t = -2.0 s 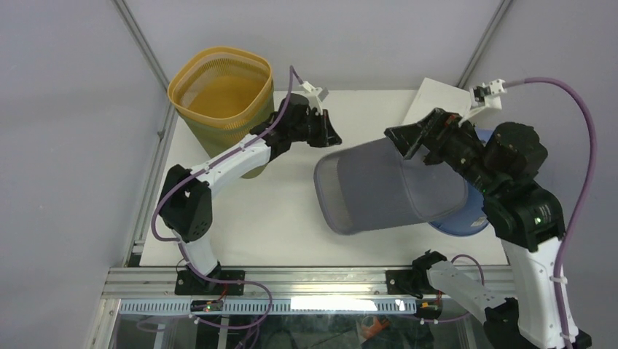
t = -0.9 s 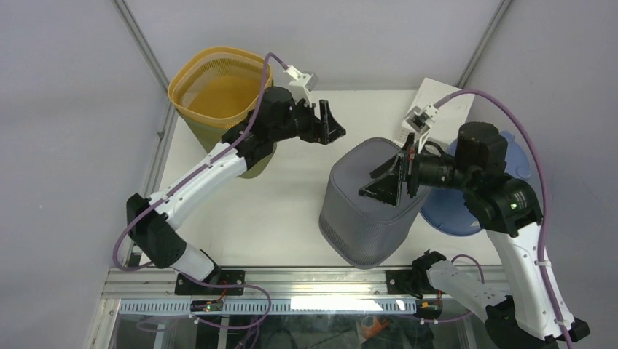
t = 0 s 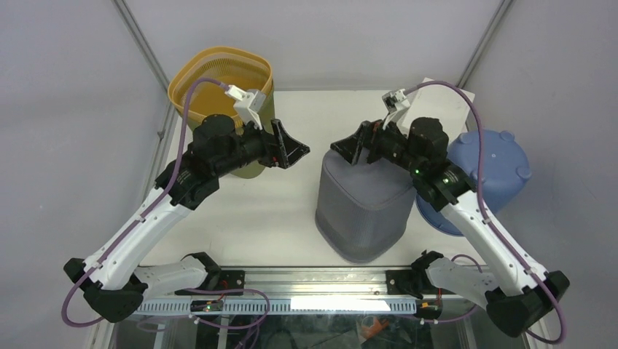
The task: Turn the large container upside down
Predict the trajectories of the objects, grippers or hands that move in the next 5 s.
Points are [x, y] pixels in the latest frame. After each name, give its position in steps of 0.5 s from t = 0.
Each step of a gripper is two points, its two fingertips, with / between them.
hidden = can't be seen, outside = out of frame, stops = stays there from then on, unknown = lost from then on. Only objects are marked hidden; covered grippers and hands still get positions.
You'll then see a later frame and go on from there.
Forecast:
gray bin: [366, 198] [344, 148] [344, 147] [354, 123] [363, 98] [365, 91] [365, 85] stops
yellow slatted bin: [225, 107] [225, 107] [225, 107] [225, 107] [225, 107] [225, 107] [225, 107] [225, 107] [218, 112] [248, 122] [262, 125]
olive green slatted bin: [228, 118] [228, 118] [228, 118] [228, 118] [228, 118] [228, 118] [228, 118] [228, 118] [221, 123] [255, 134] [268, 137]
robot's left gripper: [289, 143]/[308, 147] [275, 142]/[295, 145] [262, 141]/[285, 140] [254, 144]/[278, 141] [258, 144]/[283, 143] [265, 96]/[296, 99] [234, 85]/[272, 86] [235, 90]/[268, 93] [258, 99]/[259, 99] [271, 99]/[272, 99] [292, 104]/[293, 104]
robot's right gripper: [332, 144]/[352, 136] [334, 104]/[356, 102] [309, 173]/[324, 159] [304, 173]/[328, 168] [321, 123]/[346, 126] [325, 121]/[349, 124] [332, 126]/[356, 132] [348, 153]/[372, 159] [349, 158]/[372, 164] [316, 134]/[338, 142] [285, 140]/[307, 150]

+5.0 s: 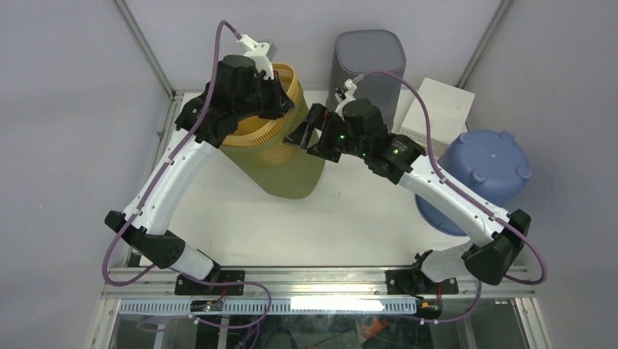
yellow slatted bin: [262, 125] [262, 126] [260, 123] [255, 91] [241, 58] [247, 35] [259, 49] [283, 55] [346, 99] [361, 173] [335, 181]
olive green slatted bin: [268, 137] [268, 138] [269, 138] [266, 129] [260, 123] [240, 114] stops
robot's left gripper: [292, 104]/[293, 104] [293, 105]/[294, 105] [293, 106]/[294, 106] [287, 80]/[288, 80] [276, 62]/[277, 62] [224, 15]/[225, 15] [233, 26]/[235, 26] [258, 31]/[259, 31] [329, 65]/[330, 65] [359, 137]/[359, 137] [315, 153]/[316, 153]
robot's right gripper: [285, 140]/[307, 149] [281, 125]/[304, 137] [284, 127]/[303, 142] [286, 139]/[304, 154] [276, 126]/[293, 143] [252, 106]/[268, 123] [297, 116]/[317, 131] [337, 121]/[362, 128] [425, 109]/[461, 114] [397, 124]/[430, 123] [370, 157]/[403, 159]

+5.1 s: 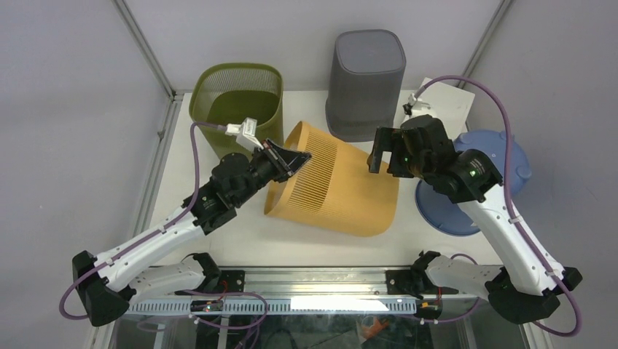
yellow slatted bin: [331, 181] [345, 190] [345, 190] [342, 189] [336, 188] [342, 180] [365, 166] [378, 160] [380, 159] stops
robot's left gripper: [309, 154]/[310, 154] [294, 173]/[309, 165] [283, 171]/[308, 165] [270, 173]/[287, 169] [280, 174]/[282, 173] [282, 170]/[285, 170] [306, 176]/[312, 175] [326, 169]/[334, 168] [314, 124]/[340, 126] [258, 94]/[293, 92] [273, 114]/[281, 115]
robot's right gripper: [370, 160]/[403, 162] [382, 175]/[411, 183] [384, 180]/[412, 188] [374, 178]/[398, 187] [370, 171]/[391, 182] [375, 156]/[396, 167] [372, 127]/[390, 133] [366, 118]/[383, 128] [357, 117]/[376, 118] [336, 134]/[358, 136] [298, 167]/[323, 160]

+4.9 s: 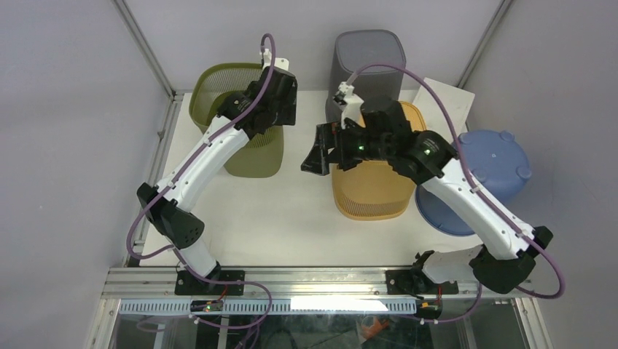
yellow slatted bin: [380, 159] [397, 156] stops
olive green slatted bin: [238, 119] [222, 132] [226, 134] [247, 126] [248, 125] [265, 142] stops
blue bucket: [473, 182] [486, 182] stops
robot's left gripper: [268, 114]/[287, 115] [263, 118]/[264, 118] [262, 116]/[263, 116] [254, 103]/[255, 103] [226, 108]/[227, 108] [225, 143]/[227, 141] [206, 142]/[216, 133] [209, 143]/[213, 139] [208, 140]/[212, 136] [208, 129]/[211, 126] [215, 130]/[216, 128]
robot's right gripper: [303, 165]/[326, 158] [334, 151]/[366, 152] [317, 150]/[349, 150] [320, 131]/[345, 135] [311, 143]/[332, 146] [300, 142]/[324, 144] [298, 127]/[324, 128] [300, 125]/[325, 127] [295, 123]/[318, 125] stops

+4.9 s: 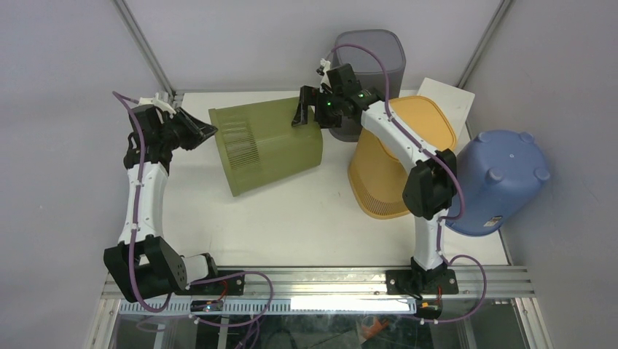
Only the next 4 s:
olive green slatted bin: [267, 144] [272, 139] [281, 133] [286, 131] [286, 133] [285, 132] [268, 117] [253, 103] [253, 103]
robot's left gripper: [214, 130]/[216, 128] [214, 129]/[216, 127] [219, 130]/[221, 129] [246, 152]/[249, 150] [227, 134]/[236, 128] [227, 131]/[241, 129] [229, 151]/[246, 148] [232, 165]/[253, 160] [228, 177]/[253, 169]
robot's right gripper: [293, 124]/[316, 126] [295, 119]/[316, 122] [296, 100]/[316, 104] [268, 103]/[285, 102] [296, 109]/[320, 104] [313, 156]/[336, 145] [271, 111]/[295, 105] [302, 137]/[329, 131] [326, 147]/[356, 141]

